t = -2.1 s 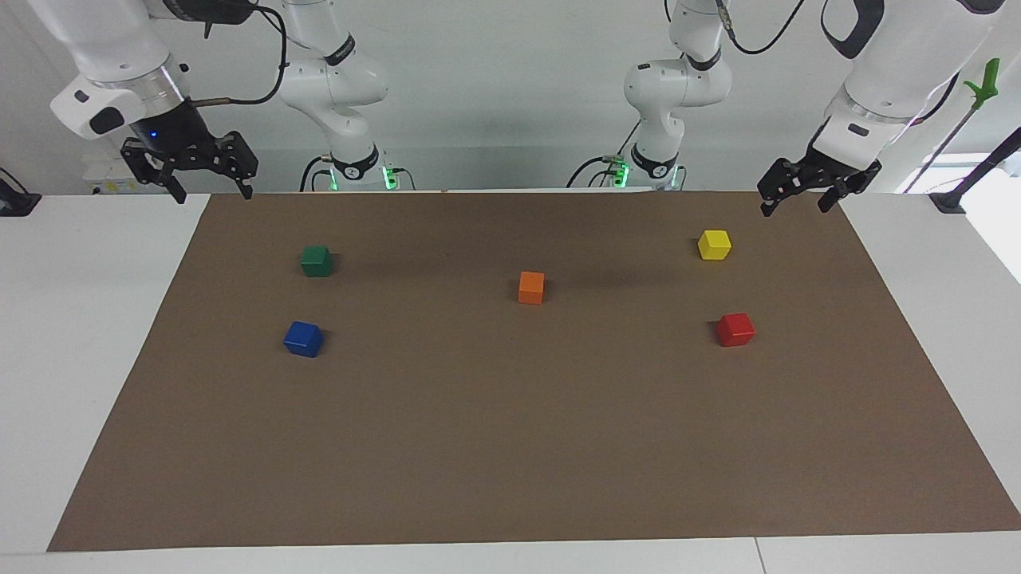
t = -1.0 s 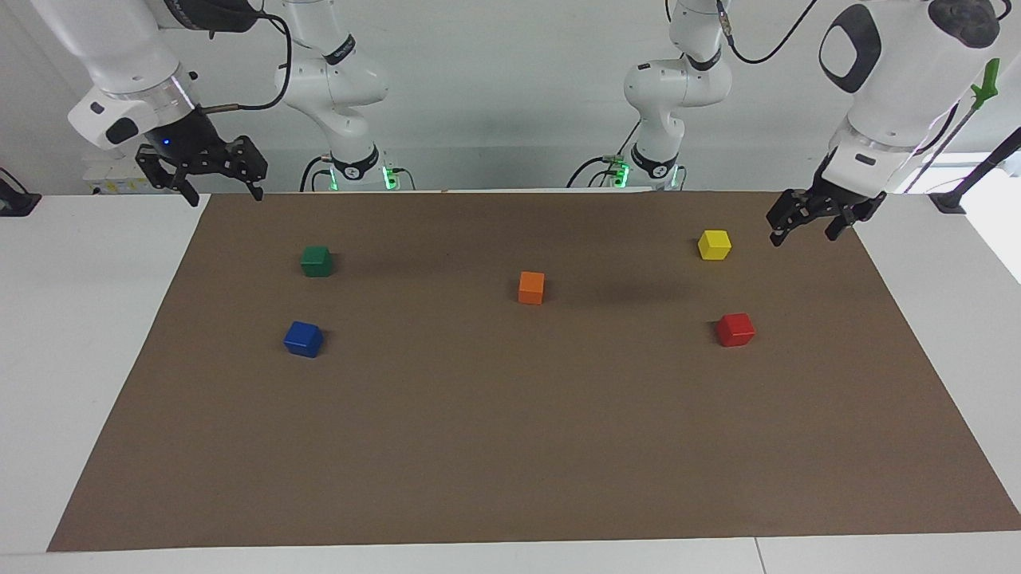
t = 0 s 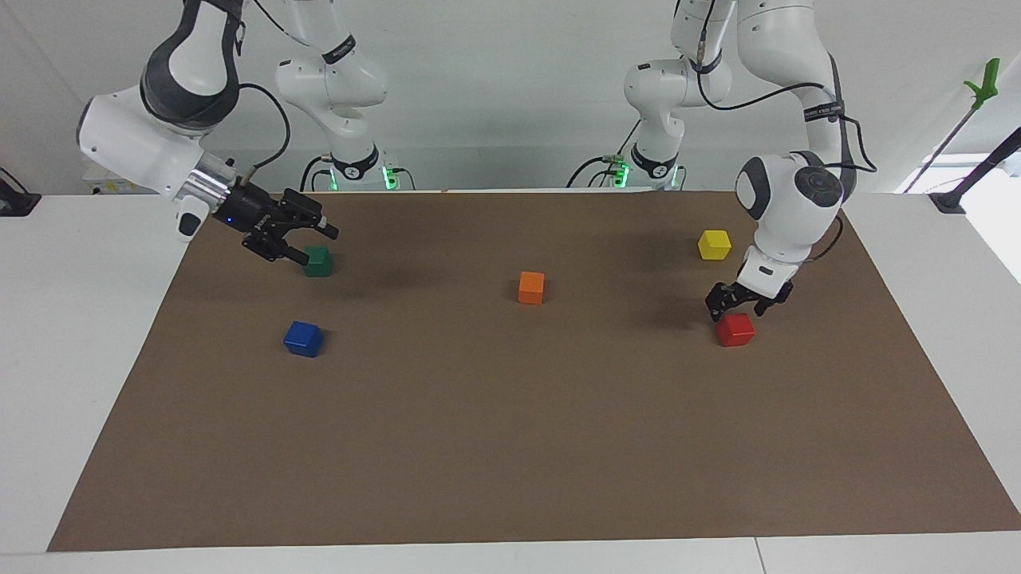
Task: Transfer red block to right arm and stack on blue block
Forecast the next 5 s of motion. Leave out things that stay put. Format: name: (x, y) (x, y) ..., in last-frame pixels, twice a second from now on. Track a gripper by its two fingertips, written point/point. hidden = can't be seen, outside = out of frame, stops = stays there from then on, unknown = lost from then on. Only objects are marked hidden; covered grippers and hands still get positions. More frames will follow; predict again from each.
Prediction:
red block: (735, 328) (734, 330) (736, 320) (711, 283) (652, 234) (579, 197) (536, 186) stops
robot's left gripper: (718, 319)/(758, 314) (711, 332)/(749, 327) (717, 328)/(738, 324) (689, 291)/(705, 280) (643, 237)/(652, 221) (571, 211)/(573, 189) (521, 208)/(517, 184) (518, 211)/(512, 187) (517, 209)/(511, 186) (519, 209)/(511, 180) (556, 192)/(548, 153)
robot's right gripper: (309, 260)/(337, 236) (354, 276)/(365, 244) (413, 270)/(407, 236) (465, 244)/(444, 211) (499, 218)/(467, 190) (522, 212)/(488, 192) (532, 211)/(497, 194) (549, 198)/(514, 183) (548, 196)/(527, 187) stops

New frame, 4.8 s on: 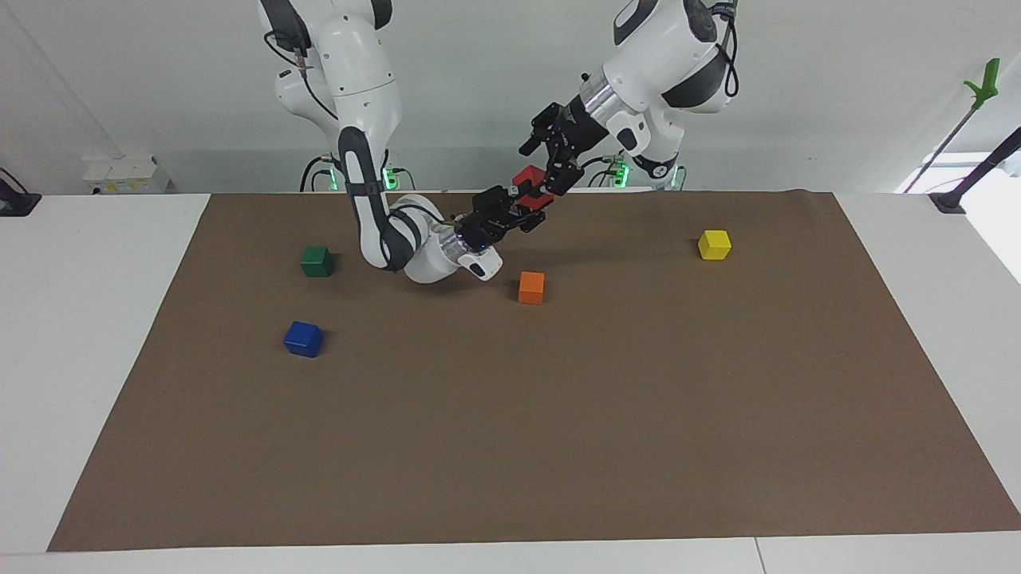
red block: (531, 187) (526, 188) (517, 191) (508, 174) (472, 172) (416, 210) (338, 231) (298, 266) (294, 302) (296, 320) (295, 328)
robot's left gripper: (532, 196)/(522, 156) (636, 212)/(628, 176) (715, 232)/(729, 205) (747, 228)/(789, 213) (764, 233)/(811, 220) (752, 239)/(797, 227) (747, 238)/(792, 226) (748, 248)/(793, 237) (745, 252)/(791, 241) (751, 246)/(799, 236) (752, 242)/(801, 232)
robot's right gripper: (552, 194)/(532, 184) (547, 197)/(527, 184) (537, 202)/(521, 188) (525, 188)/(518, 170) (482, 192)/(491, 173) (411, 226)/(434, 216) (321, 243)/(352, 242) (284, 272)/(314, 275) (285, 311)/(312, 316) (284, 327)/(310, 333) (282, 335)/(308, 341)

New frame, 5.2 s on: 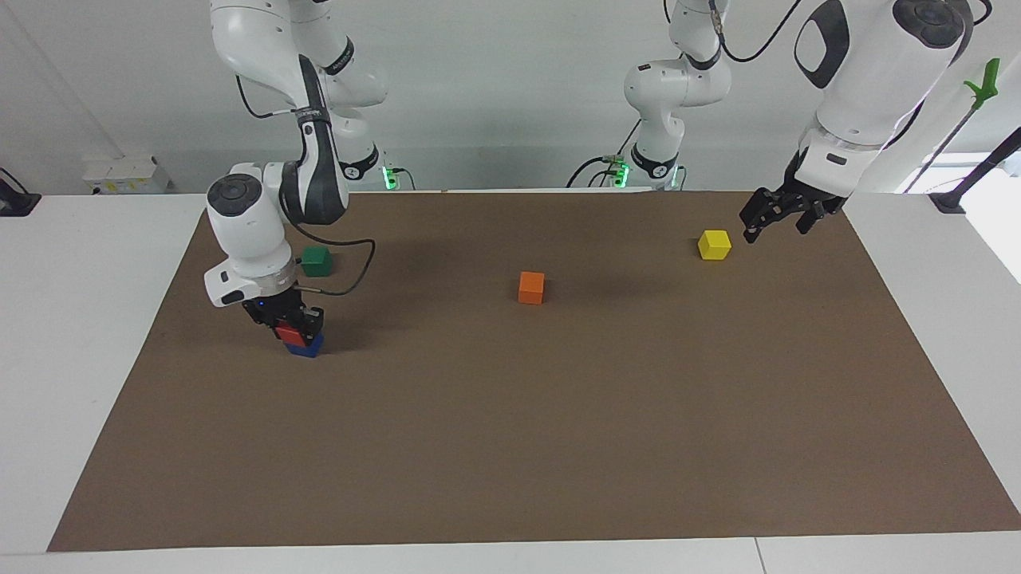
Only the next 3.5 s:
robot's right gripper: (282, 336)/(308, 342) (277, 340)/(303, 346) (267, 335)/(309, 346) (236, 311)/(285, 320) (209, 257)/(266, 261) (198, 204)/(258, 203) (191, 185)/(252, 183) (182, 175)/(243, 174)

